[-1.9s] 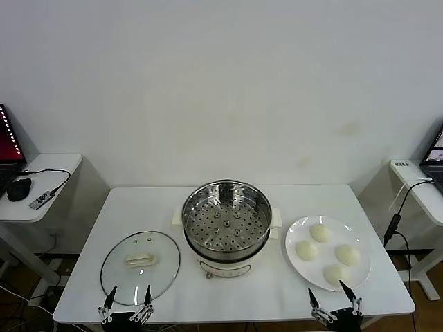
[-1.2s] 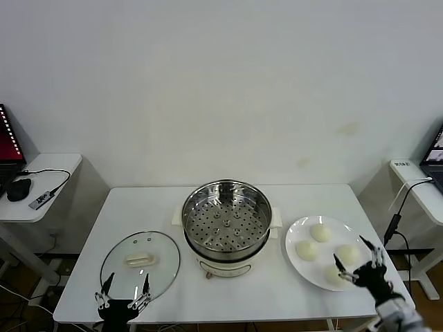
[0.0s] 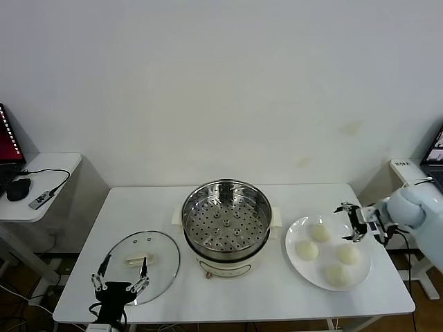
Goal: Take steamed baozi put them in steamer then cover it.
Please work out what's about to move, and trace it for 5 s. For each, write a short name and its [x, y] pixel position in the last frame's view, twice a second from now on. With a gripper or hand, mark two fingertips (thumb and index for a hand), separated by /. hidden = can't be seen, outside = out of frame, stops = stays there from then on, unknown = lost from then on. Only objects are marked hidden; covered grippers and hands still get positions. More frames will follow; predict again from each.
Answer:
white baozi: [320, 233] [320, 233] [320, 233] [320, 229] [311, 201] [293, 173] [247, 185] [229, 199] [225, 204] stops
human hand: outside outside outside outside outside [2, 176]/[20, 168] [3, 185]/[20, 174] [3, 188]/[18, 176] [3, 188]/[17, 177] stops
robot's left gripper: [105, 242]/[140, 245] [100, 241]/[136, 243] [100, 240]/[135, 243] [100, 239]/[136, 242] [105, 238]/[140, 242] [104, 240]/[138, 243] [98, 241]/[133, 242] [96, 238]/[131, 240] [96, 238]/[132, 240] [98, 234]/[134, 237] [106, 231]/[141, 235]
robot's right gripper: [331, 207]/[339, 231] [320, 209]/[328, 232] [316, 213]/[322, 231] [318, 209]/[323, 223] [313, 176]/[318, 191] [266, 152]/[273, 168] [227, 177]/[240, 189] [217, 190]/[233, 198] [213, 190]/[236, 199] [227, 169]/[248, 188] [292, 180]/[306, 206]

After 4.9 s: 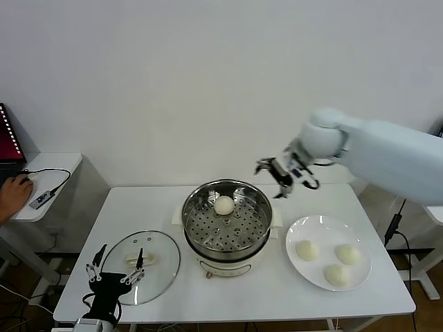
white baozi: [307, 250] [307, 250] [307, 250] [307, 250] [307, 250] [307, 248] [308, 239] [300, 206] [253, 187] [216, 206] [206, 217]
human hand: [2, 189]/[14, 178] [1, 189]/[12, 178] [1, 189]/[12, 178] [3, 178]/[22, 169] [1, 178]/[14, 168] outside outside outside [2, 180]/[18, 171] [3, 188]/[17, 176] [2, 188]/[16, 177]
robot's left gripper: [104, 231]/[139, 236] [106, 230]/[141, 235] [103, 231]/[137, 235] [100, 233]/[134, 237] [100, 234]/[135, 238] [100, 233]/[135, 237] [101, 231]/[136, 236] [102, 228]/[137, 232] [96, 226]/[131, 230] stops
robot's right gripper: [279, 174]/[294, 200] [317, 205]/[329, 233] [314, 221]/[325, 247] [300, 225]/[309, 249] [300, 229]/[308, 251] [304, 232]/[309, 246] [309, 215]/[314, 230] [287, 172]/[292, 188] [232, 173]/[237, 190] [205, 195]/[209, 212] [200, 199]/[204, 219]

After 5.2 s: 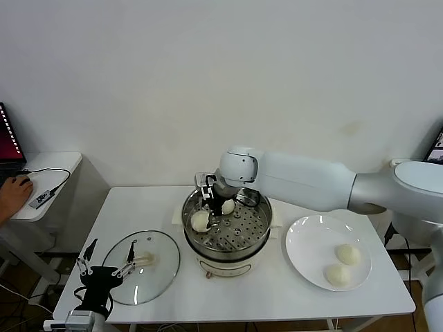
white baozi: [337, 275] [337, 275] [337, 275] [337, 275] [337, 275] [337, 275] [337, 271] [333, 248] [312, 204] [261, 198] [235, 217]
robot's left gripper: [93, 226]/[128, 229] [93, 226]/[129, 229] [100, 229]/[136, 233] [105, 233]/[140, 238] [103, 237]/[137, 242] [101, 238]/[136, 242] [101, 237]/[136, 241] [101, 233]/[136, 238] [100, 232]/[135, 236] [92, 231]/[128, 235] [88, 233]/[125, 236]
robot's right gripper: [203, 195]/[208, 219] [242, 177]/[254, 202] [300, 198]/[316, 225] [327, 232]/[342, 260] [333, 247]/[346, 276] [333, 253]/[343, 278] [334, 255]/[342, 274] [328, 219]/[335, 238] [298, 168]/[305, 187] [243, 179]/[254, 197] [218, 211]/[235, 223]

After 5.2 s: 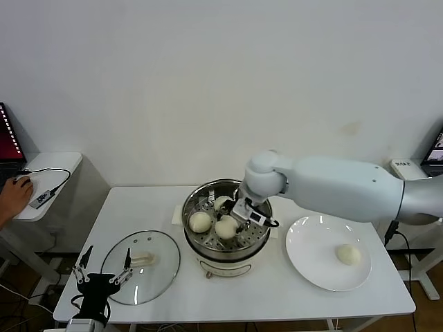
white baozi: [226, 228] [223, 238] stops
white baozi: [348, 255] [348, 255] [348, 255] [348, 255] [348, 255] [348, 255] [348, 255] [348, 253] [348, 252] [347, 243] [345, 230]
robot's left gripper: [88, 233]/[125, 236] [89, 234]/[125, 237] [88, 232]/[124, 234] [94, 227]/[130, 231] [104, 226]/[139, 232] [102, 228]/[137, 234] [100, 230]/[134, 235] [100, 231]/[134, 237] [100, 231]/[134, 237] [100, 230]/[134, 236] [101, 228]/[136, 234]
robot's right gripper: [216, 217]/[234, 228] [212, 227]/[233, 236] [218, 205]/[243, 218] [264, 172]/[281, 195] [321, 197]/[332, 223] [349, 225]/[358, 252] [352, 234]/[360, 260] [347, 231]/[353, 256] [347, 231]/[352, 251] [349, 232]/[353, 248] [340, 205]/[343, 221]

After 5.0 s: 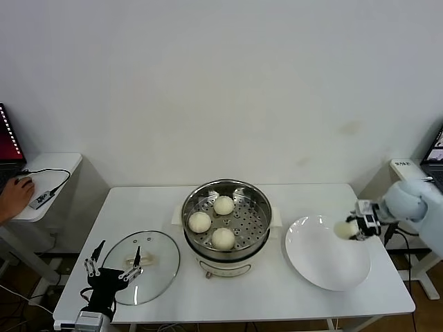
white baozi: [345, 230] [313, 224] [280, 219] [248, 214] [248, 217] stops
robot's left gripper: [101, 228]/[136, 234] [103, 226]/[137, 232] [100, 228]/[135, 233] [99, 229]/[133, 233] [100, 229]/[134, 233] [99, 227]/[133, 231] [100, 229]/[134, 233] [103, 233]/[136, 238] [102, 239]/[127, 254] [129, 239]/[138, 257] [131, 234]/[136, 253]
robot's right gripper: [340, 205]/[343, 221] [291, 171]/[294, 189] [248, 183]/[250, 201] [249, 198]/[251, 215] [248, 197]/[251, 220] [243, 181]/[244, 208] [250, 157]/[239, 183] [290, 151]/[265, 167] [370, 188]/[337, 191] [407, 214]/[370, 212] [417, 227]/[378, 224]

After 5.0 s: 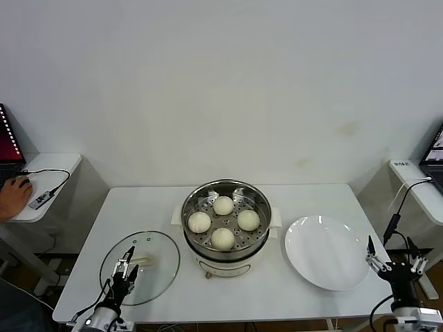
glass lid with cream handle: [141, 268] [141, 268] [141, 266] [141, 264] [135, 261] [128, 258] [111, 244] [134, 224] [173, 216] [208, 211] [226, 213]
robot's left gripper: [131, 234]/[136, 253] [131, 227]/[134, 245] [132, 221]/[135, 239] [136, 226]/[139, 237] [138, 230]/[138, 231] [129, 225]/[130, 227] [102, 205]/[103, 207] [124, 181]/[125, 183] [170, 173]/[171, 175] [208, 171]/[208, 173] [226, 171]/[227, 173]
robot's right gripper: [417, 227]/[378, 224] [418, 232]/[379, 229] [414, 235]/[375, 232] [409, 236]/[371, 234] [405, 237]/[367, 235] [399, 235]/[363, 234] [394, 232]/[358, 233] [389, 232]/[354, 233] [378, 234]/[345, 236] [374, 236]/[341, 238] [371, 237]/[338, 239]

